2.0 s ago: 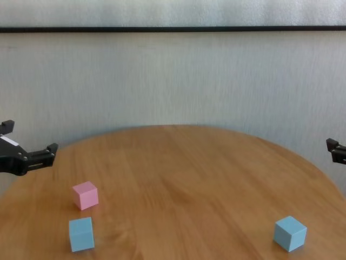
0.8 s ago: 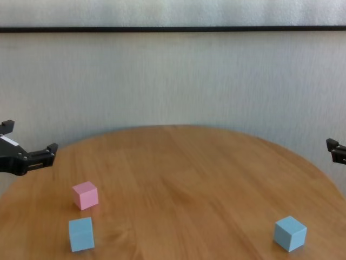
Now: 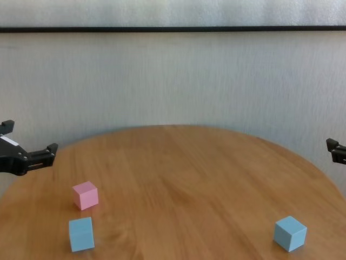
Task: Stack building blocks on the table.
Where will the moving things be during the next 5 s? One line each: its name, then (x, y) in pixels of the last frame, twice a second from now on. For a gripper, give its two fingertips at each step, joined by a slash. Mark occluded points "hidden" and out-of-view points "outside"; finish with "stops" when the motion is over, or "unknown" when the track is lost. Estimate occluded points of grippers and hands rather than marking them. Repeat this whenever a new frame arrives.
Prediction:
robot's left gripper: (16, 119)/(56, 140) (16, 119)/(56, 140) (18, 120)/(57, 142) (24, 136)/(61, 156) (41, 161)/(71, 184) (59, 183)/(84, 211) (66, 192)/(87, 221) (67, 199)/(85, 227) (75, 200)/(90, 229) (80, 199)/(95, 228) (82, 201)/(98, 229)

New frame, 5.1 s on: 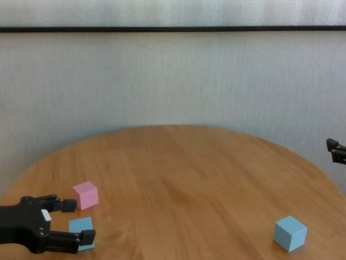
light blue cube: (82, 235) (82, 235) (82, 235) (82, 235) (81, 234) (84, 229) (115, 219) (147, 209) (165, 216) (173, 225) (174, 226)
robot's left gripper: (82, 201)/(98, 230) (84, 206)/(101, 235) (85, 209)/(102, 239) (85, 210)/(102, 238) (88, 213)/(100, 233) (96, 213)/(103, 226) (123, 200)/(130, 211) (159, 194)/(166, 206) (182, 204)/(190, 217) (186, 212)/(194, 226) (185, 212)/(194, 227)

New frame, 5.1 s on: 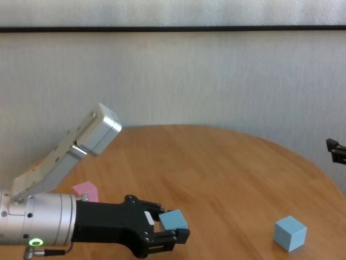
light blue cube: (174, 226) (177, 231) (180, 235) stops
robot's left gripper: (185, 212)/(194, 228) (183, 206)/(196, 230) (148, 164)/(171, 190) (72, 124)/(105, 144) (41, 128)/(78, 147) (45, 128)/(81, 147) (47, 128)/(83, 147) stops
robot's right gripper: (326, 141)/outside (326, 141)/outside (326, 141)/outside (326, 141)/outside (324, 143)/outside (317, 157)/outside (297, 182)/(337, 171) (278, 207)/(316, 191) (271, 223)/(309, 206) (269, 227)/(307, 212) (267, 229)/(305, 214)

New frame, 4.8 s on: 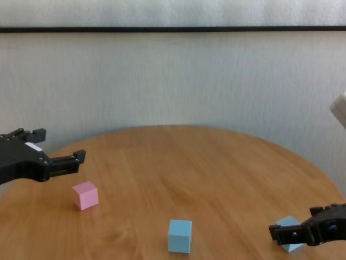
light blue cube: (290, 233) (290, 233) (290, 233) (291, 233) (292, 233) (292, 229) (285, 209) (253, 190) (230, 191) (213, 201) (197, 211)
robot's right gripper: (267, 228)/(305, 214) (266, 231)/(304, 216) (266, 232)/(303, 217) (269, 231)/(300, 218) (274, 228)/(295, 220) (278, 225)/(292, 219) (267, 199)/(279, 191) (242, 192)/(250, 178) (217, 189)/(221, 175) (198, 206)/(199, 190) (187, 222)/(188, 206)

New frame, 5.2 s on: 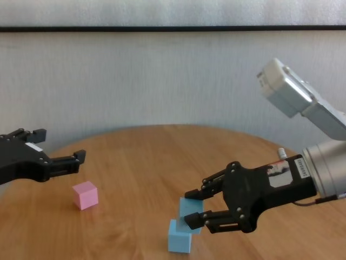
light blue cube: (190, 216) (185, 218) (182, 217) (181, 216) (180, 215) (179, 214) (179, 215) (179, 216) stops
robot's right gripper: (183, 222)/(184, 205) (177, 223)/(178, 207) (174, 223)/(174, 208) (173, 221)/(174, 206) (172, 221)/(174, 206) (170, 218)/(172, 204) (169, 220)/(172, 203) (168, 226)/(172, 199) (172, 210)/(181, 175) (202, 127)/(226, 104) (258, 87)/(295, 70)

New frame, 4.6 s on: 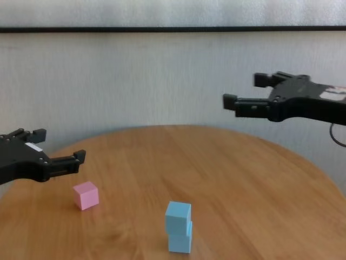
robot's left gripper: (48, 127)/(84, 147) (48, 127)/(84, 147) (48, 128)/(84, 147) (61, 134)/(94, 152) (74, 143)/(102, 163) (74, 150)/(99, 168) (82, 155)/(104, 173) (79, 160)/(100, 178) (83, 169)/(104, 187) (84, 172)/(104, 190) (81, 171)/(102, 190)
robot's right gripper: (214, 113)/(241, 93) (265, 86)/(302, 68) (272, 80)/(312, 61) (270, 82)/(309, 63) stops

